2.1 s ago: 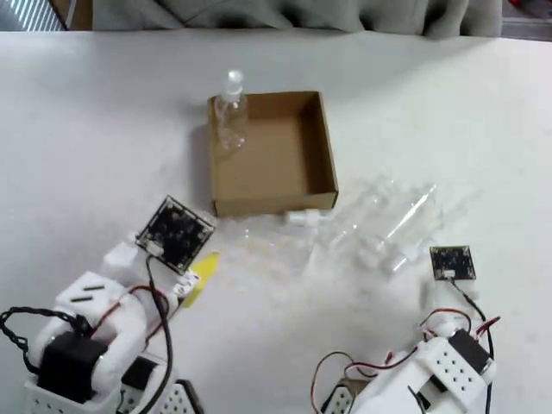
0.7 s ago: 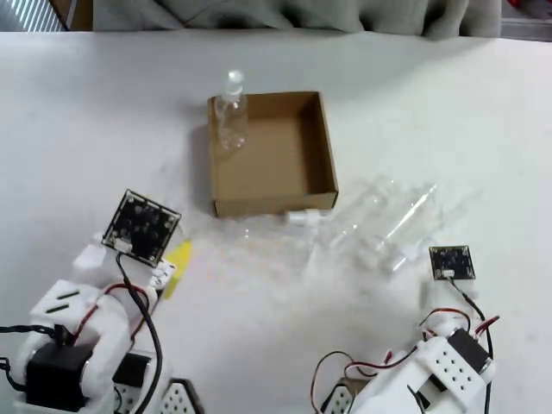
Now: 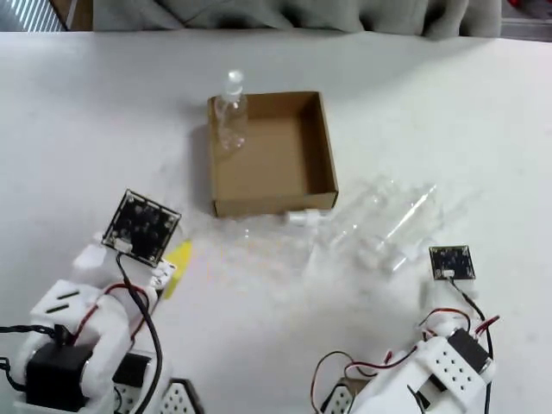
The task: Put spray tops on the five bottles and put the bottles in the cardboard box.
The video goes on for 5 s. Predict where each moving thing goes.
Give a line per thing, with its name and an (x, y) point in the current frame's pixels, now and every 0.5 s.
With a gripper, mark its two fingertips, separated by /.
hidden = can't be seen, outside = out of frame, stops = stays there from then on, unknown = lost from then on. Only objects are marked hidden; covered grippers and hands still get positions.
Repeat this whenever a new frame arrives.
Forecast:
clear plastic bottle: (159, 242) (159, 242) (159, 242) (154, 242) (119, 248) (94, 273) (126, 246) (148, 226) (165, 214) (171, 206) (170, 203)
left gripper: (152, 221)/(191, 240) (152, 221)/(191, 240) (152, 221)/(191, 240) (145, 218)/(189, 236) (104, 212)/(165, 229) (60, 237)/(137, 242) (86, 210)/(157, 210) (118, 192)/(179, 196) (145, 184)/(198, 190) (153, 179)/(202, 182) (152, 177)/(199, 177)
right gripper: (434, 299)/(442, 299) (434, 299)/(442, 299) (434, 299)/(442, 299) (434, 299)/(442, 299) (434, 299)/(442, 299) (434, 299)/(442, 299) (434, 299)/(442, 299) (434, 299)/(442, 299) (445, 298)/(454, 298) (463, 283)/(474, 285) (466, 266)/(483, 269)

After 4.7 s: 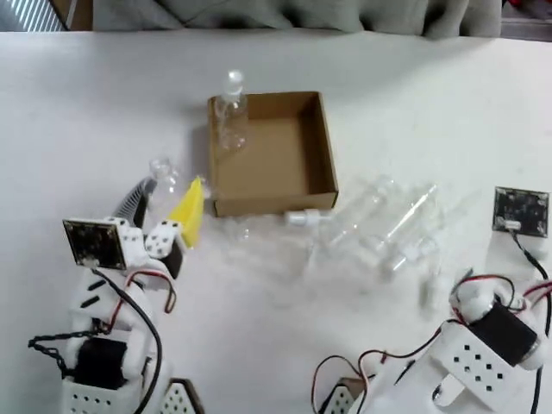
white spray top: (432, 292) (432, 292) (432, 292) (432, 292) (432, 292) hidden hidden (531, 299) (536, 301) hidden hidden
white spray top: (402, 258) (402, 258) (402, 258) (402, 258) (403, 260) (406, 266) stops
right gripper: (471, 273)/(483, 276) (463, 262)/(482, 265) (445, 259)/(472, 263) (425, 269)/(456, 274) (440, 285)/(465, 289) (474, 305)/(492, 310) (508, 312)/(521, 320) (528, 306)/(540, 316) outside outside outside

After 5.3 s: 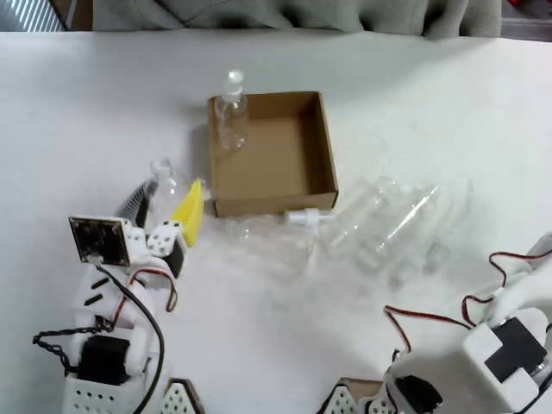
clear plastic bottle: (170, 204) (171, 204) (171, 204) (172, 204) (170, 189) (180, 190) (199, 208) (207, 217) (205, 218) (201, 215) (200, 214)
white spray top: hidden hidden hidden hidden hidden hidden (354, 85) (343, 73) (313, 56) (253, 49) (243, 58)
left gripper: (153, 179)/(199, 179) (153, 179)/(200, 179) (154, 180)/(201, 180) (154, 180)/(201, 180) (147, 164)/(196, 162) (158, 165)/(207, 165) (184, 184)/(231, 191) (194, 194)/(240, 203) (192, 196)/(238, 205) (187, 192)/(234, 201) (187, 191)/(234, 199)
right gripper: outside outside outside outside outside outside (331, 87)/(367, 81) (319, 73)/(357, 70) (289, 53)/(329, 53) (231, 48)/(269, 44) (220, 57)/(258, 52)

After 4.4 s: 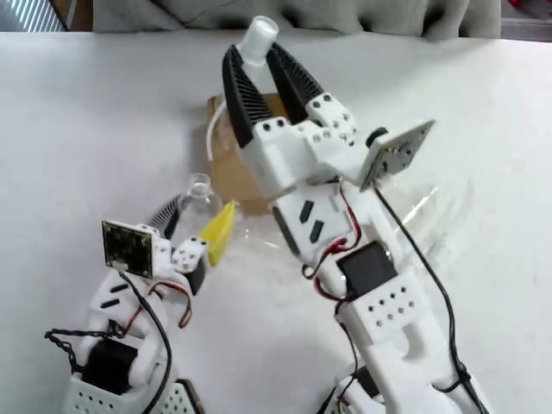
white spray top: (255, 47) (245, 56) (234, 65) (232, 64) (228, 80) (221, 111) (212, 141) (204, 152) (198, 158) stops
right gripper: (233, 46)/(271, 42) (222, 55)/(260, 50) (211, 65)/(250, 58) (207, 65)/(247, 58) (207, 81)/(243, 73) (204, 121)/(239, 109) (205, 159)/(238, 143) (226, 158)/(245, 149) (238, 135)/(247, 130) (207, 109)/(216, 106) (230, 130)/(239, 128)

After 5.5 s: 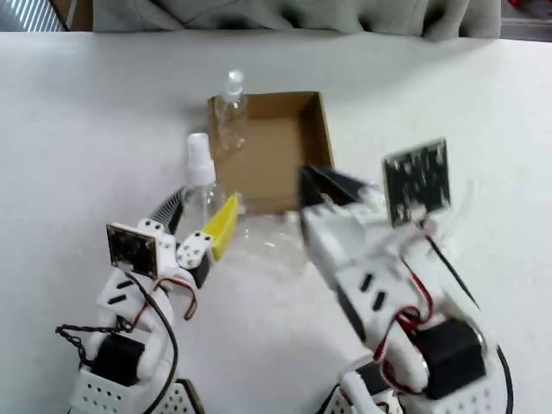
clear plastic bottle: (204, 208) (203, 196) (185, 166) (217, 159) (224, 180) (229, 181) (230, 168) (221, 148) (224, 132) (229, 135) (238, 149)
white spray top: (200, 160) (192, 150) (165, 97) (198, 77) (209, 92) (210, 103) (191, 110) (188, 86) (206, 74) (217, 80) (231, 100)
left gripper: (190, 185)/(237, 193) (185, 171)/(235, 178) (159, 126)/(221, 132) (189, 114)/(256, 123) (198, 130)/(269, 148) (201, 138)/(273, 154) (197, 135)/(268, 148) (189, 113)/(255, 119) (196, 98)/(256, 104) (204, 108)/(257, 110) (217, 122)/(263, 128)
right gripper: (301, 167)/(310, 166) (408, 219)/(417, 215) (338, 215)/(348, 211) (253, 262)/(260, 254) (226, 252)/(232, 244) (212, 241)/(220, 231) (237, 226)/(245, 218) (312, 236)/(320, 232) (342, 243)/(352, 241) (364, 250)/(373, 247) (364, 250)/(373, 247)

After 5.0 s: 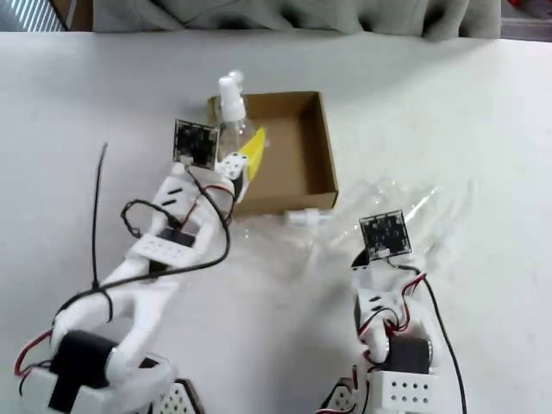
white spray top: (231, 100) (225, 105) (224, 104) (224, 103) (223, 102) (223, 102) (223, 102) (225, 109) (227, 116) stops
left gripper: (217, 122)/(263, 128) (212, 126)/(255, 130) (211, 124)/(254, 128) (211, 122)/(253, 126) (210, 122)/(252, 125) (210, 122)/(252, 126) (210, 122)/(253, 126) (208, 127)/(260, 138) (204, 135)/(267, 153) (199, 158)/(259, 175) (191, 179)/(230, 185)
right gripper: (364, 250)/(373, 247) (362, 253)/(370, 250) (361, 254)/(369, 251) (361, 254)/(369, 251) (361, 254)/(369, 251) (361, 254)/(369, 251) (361, 254)/(369, 251) (361, 255)/(369, 252) (360, 257)/(369, 253) (359, 259)/(367, 256) (359, 261)/(367, 258)

